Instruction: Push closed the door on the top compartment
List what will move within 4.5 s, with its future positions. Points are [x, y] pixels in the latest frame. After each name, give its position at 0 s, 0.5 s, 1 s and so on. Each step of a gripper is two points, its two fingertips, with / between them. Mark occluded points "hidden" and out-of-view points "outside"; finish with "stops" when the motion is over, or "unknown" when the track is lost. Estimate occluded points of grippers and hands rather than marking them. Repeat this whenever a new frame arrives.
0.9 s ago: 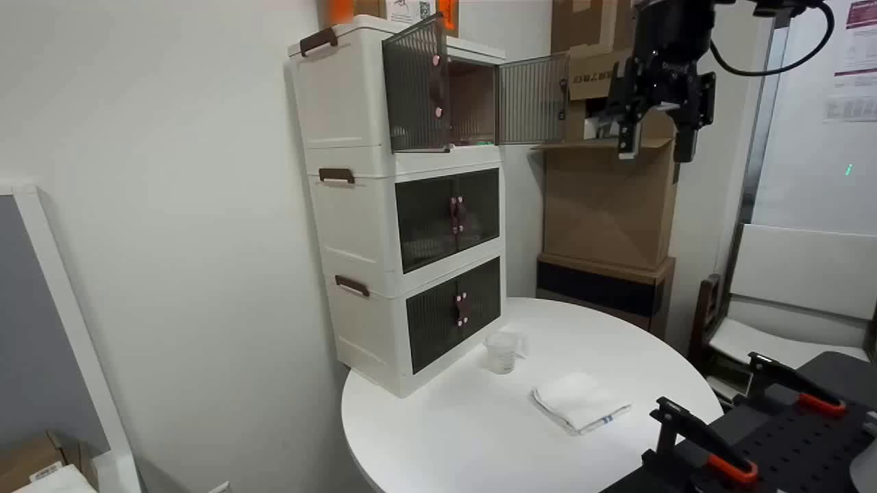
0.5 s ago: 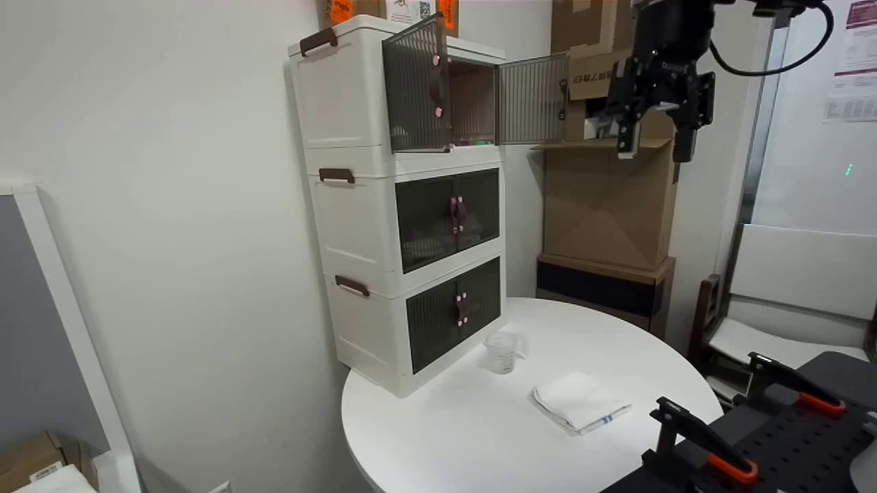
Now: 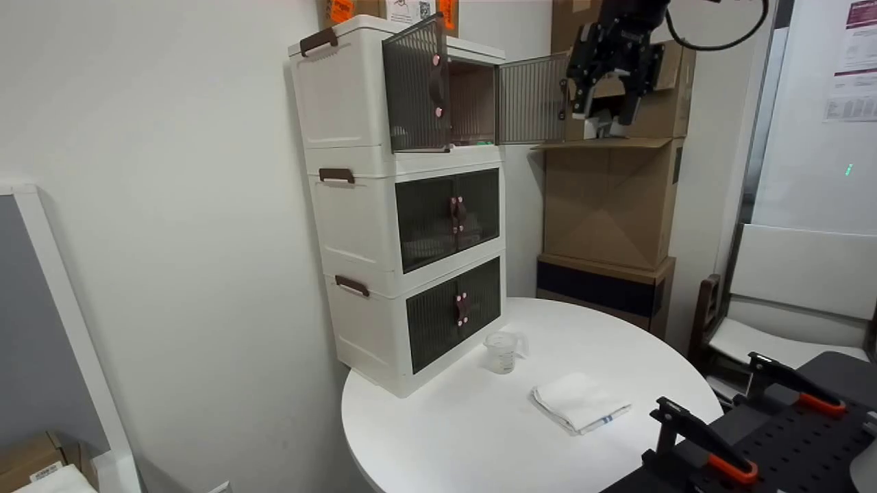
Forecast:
gripper: [622, 124]/[581, 120] [549, 78]/[519, 65] [498, 49]/[468, 23] [457, 46]/[426, 15] [439, 60]/[406, 37] [439, 59]/[410, 58] [436, 38]/[403, 44] [456, 12]/[419, 15] [487, 67]/[451, 69] [576, 120]/[544, 123]

